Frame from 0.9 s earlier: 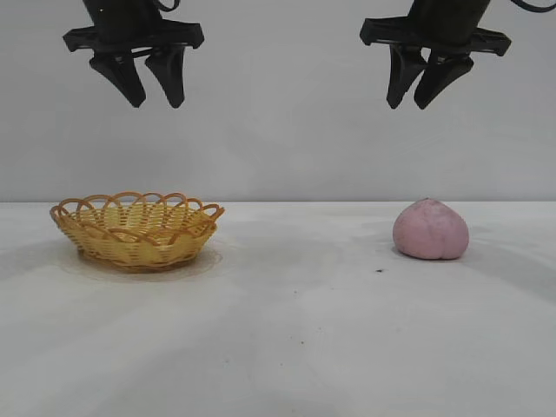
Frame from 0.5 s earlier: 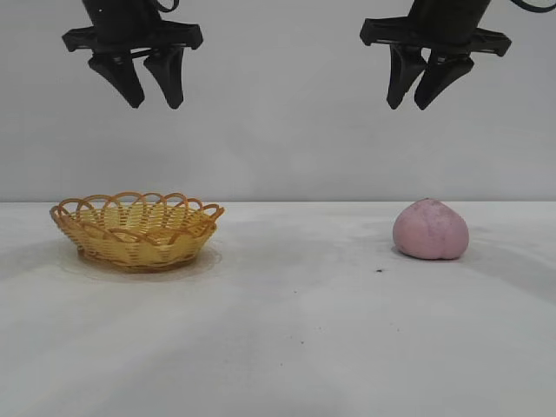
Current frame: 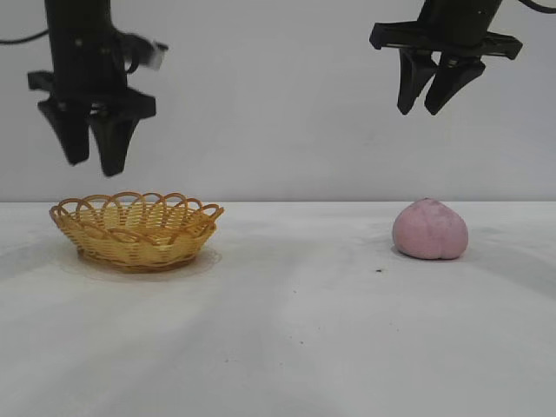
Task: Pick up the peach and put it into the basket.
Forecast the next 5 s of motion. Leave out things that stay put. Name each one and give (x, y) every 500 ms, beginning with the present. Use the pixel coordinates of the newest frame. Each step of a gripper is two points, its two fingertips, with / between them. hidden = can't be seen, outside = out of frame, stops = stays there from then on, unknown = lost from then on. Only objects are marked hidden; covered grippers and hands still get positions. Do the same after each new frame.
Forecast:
yellow wicker basket: (136, 232) (159, 232) (236, 221) (285, 224) (286, 232) stops
pink peach: (430, 229) (430, 229) (430, 229) (430, 229) (430, 229) (430, 229) (430, 229) (430, 229) (430, 229) (430, 229) (430, 216)
left gripper: (77, 163)/(112, 175) (95, 203)/(114, 210) (161, 215)/(171, 208) (201, 231)/(208, 214) (170, 238)/(214, 211) (65, 189)/(137, 185) (0, 118)/(29, 114) outside outside outside outside
right gripper: (404, 114)/(433, 114) (405, 115)/(433, 115) (406, 118)/(435, 118) (408, 121)/(437, 121) (410, 123)/(440, 123) (421, 135)/(452, 135) (425, 140)/(455, 142) (410, 139)/(441, 141) (405, 138)/(435, 139) (404, 137)/(434, 139) (409, 142)/(436, 141)

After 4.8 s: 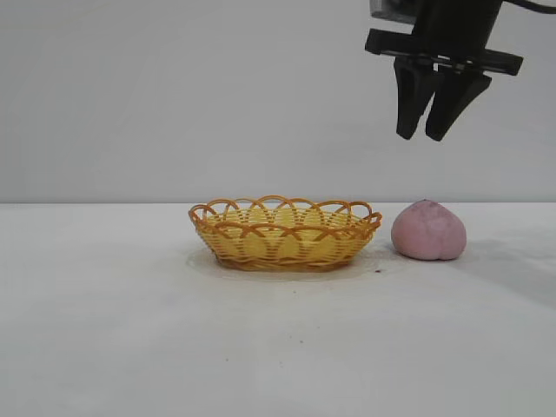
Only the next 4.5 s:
pink peach: (430, 229) (431, 195) (414, 175) (343, 202) (283, 224) stops
right gripper: (406, 138)/(436, 140) (415, 147)/(436, 144) (405, 159)/(421, 152) (335, 179)/(357, 176) (272, 168)/(300, 168) (374, 113)/(408, 114) (514, 90)/(550, 89) outside outside outside

